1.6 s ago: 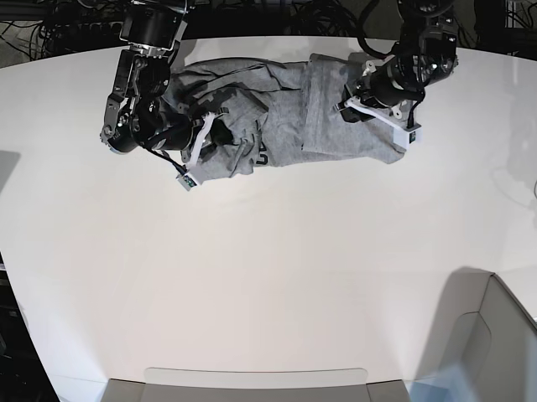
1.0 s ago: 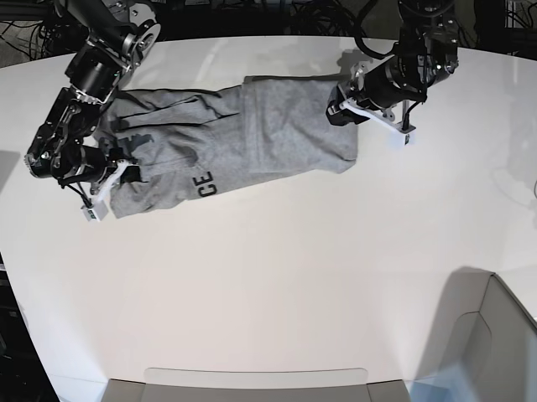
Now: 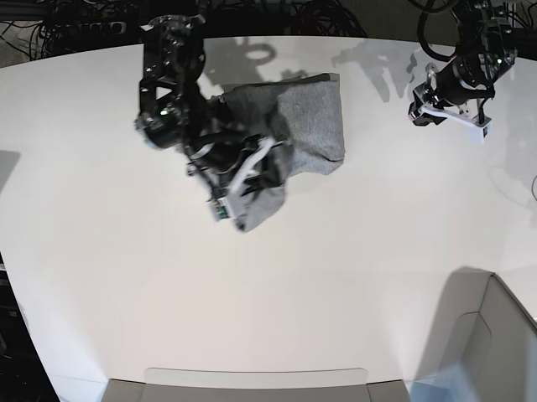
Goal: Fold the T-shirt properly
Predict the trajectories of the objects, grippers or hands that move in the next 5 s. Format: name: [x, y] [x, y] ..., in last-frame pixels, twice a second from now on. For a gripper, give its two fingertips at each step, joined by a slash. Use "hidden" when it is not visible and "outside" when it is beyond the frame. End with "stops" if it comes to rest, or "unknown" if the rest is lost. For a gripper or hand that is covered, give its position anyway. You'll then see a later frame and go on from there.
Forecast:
grey printed T-shirt: [276, 142] [278, 140] [281, 139] [283, 138] [282, 137] [283, 135] [284, 135] stops
robot's left gripper: [413, 110]/[403, 115] [412, 110]/[402, 114] [411, 111]/[402, 115] [411, 111]/[402, 115] [413, 108]/[403, 113] [413, 113]/[404, 118] [412, 112]/[403, 117] [412, 111]/[403, 116] [412, 112]/[402, 117] [406, 119]/[396, 123] [302, 115]/[301, 115]
robot's right gripper: [268, 184]/[265, 185] [300, 165]/[296, 165] [343, 158]/[323, 164] [214, 221]/[214, 221] [320, 107]/[320, 108] [283, 172]/[282, 172] [325, 171]/[325, 172] [351, 183]/[351, 183] [321, 99]/[320, 99] [276, 187]/[276, 187] [186, 162]/[186, 163]

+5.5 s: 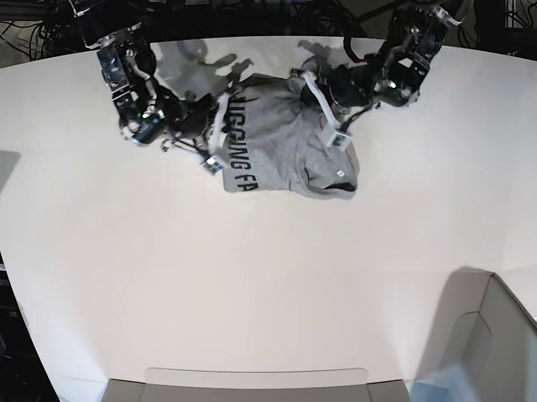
grey printed T-shirt: [289, 136] [333, 151] [335, 153] [349, 159] [390, 171] [404, 175] [452, 179] [446, 166] [446, 160] stops
robot's left gripper: [315, 90]/[315, 90] [335, 184]/[334, 184] [309, 136]/[308, 136] [337, 113]/[336, 113] [360, 172]/[360, 172] [370, 156]/[370, 156] [424, 150]/[423, 150] [423, 158]/[422, 158] [484, 149]/[484, 149] [474, 88]/[474, 88] [465, 37]/[464, 37]
robot's right gripper: [231, 121]/[231, 121] [245, 92]/[245, 92] [156, 137]/[156, 137] [163, 131]/[163, 131] [165, 130]/[165, 130] [165, 130]/[165, 130] [169, 136]/[169, 136] [175, 171]/[174, 171] [179, 145]/[178, 145] [184, 76]/[184, 76] [188, 25]/[188, 25]

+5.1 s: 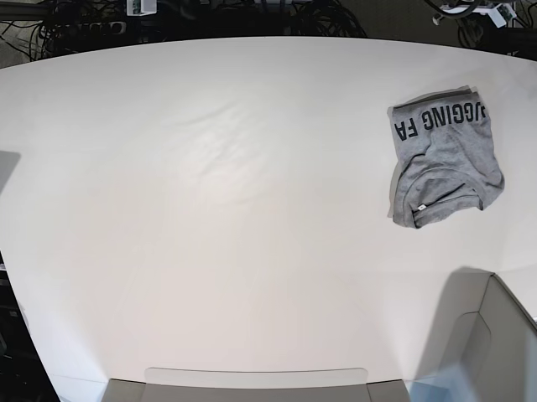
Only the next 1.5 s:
robot's left gripper: [460, 27]/[460, 27] outside outside unknown
robot's right gripper: [189, 13]/[189, 13] outside [155, 1]/[154, 1] unknown

